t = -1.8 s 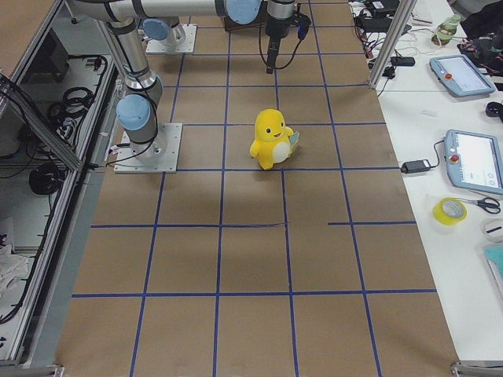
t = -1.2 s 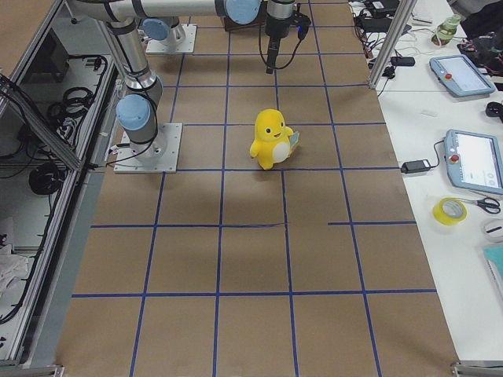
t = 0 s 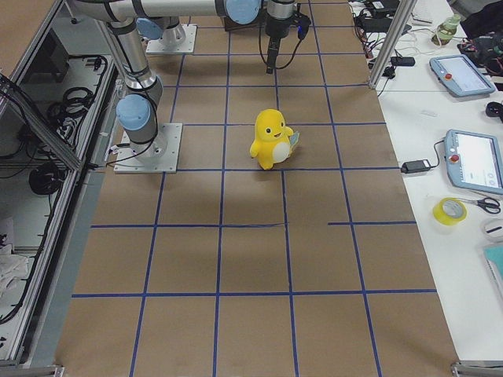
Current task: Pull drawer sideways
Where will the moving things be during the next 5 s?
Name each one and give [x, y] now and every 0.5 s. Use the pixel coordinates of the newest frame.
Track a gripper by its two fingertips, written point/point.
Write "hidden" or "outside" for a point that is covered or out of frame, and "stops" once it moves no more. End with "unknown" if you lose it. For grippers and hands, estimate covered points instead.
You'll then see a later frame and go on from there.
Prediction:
robot's left gripper: [263, 2]/[261, 20] [261, 1]/[261, 19] outside/[261, 11] outside/[261, 6] outside/[262, 6] outside/[262, 3] outside/[262, 3] outside/[262, 2] stops

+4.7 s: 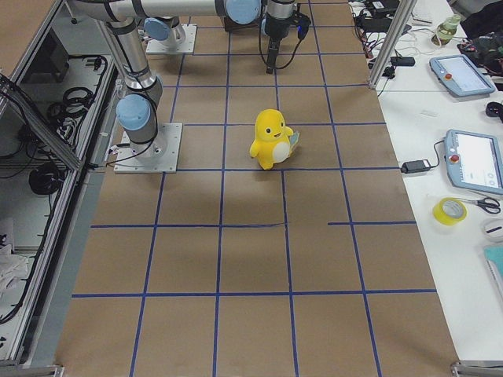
robot's left gripper: outside/[263, 1] outside outside outside outside/[265, 1] outside/[267, 2] [271, 1]/[270, 5] [272, 3]/[271, 7] [272, 5]/[271, 9] stops

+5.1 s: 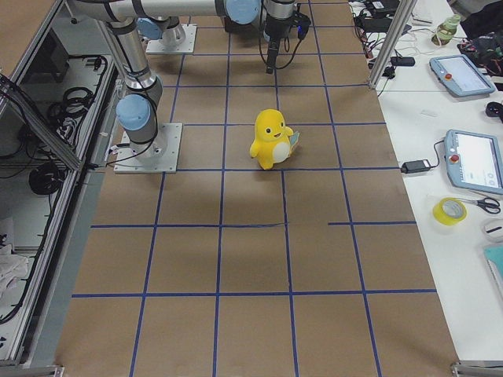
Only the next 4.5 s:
robot's left gripper: [275, 8]/[274, 12] [275, 9]/[274, 13] [276, 10]/[275, 14] [277, 8]/[275, 15] [280, 3]/[277, 16] [283, 10]/[280, 24] outside/[275, 7] outside outside outside

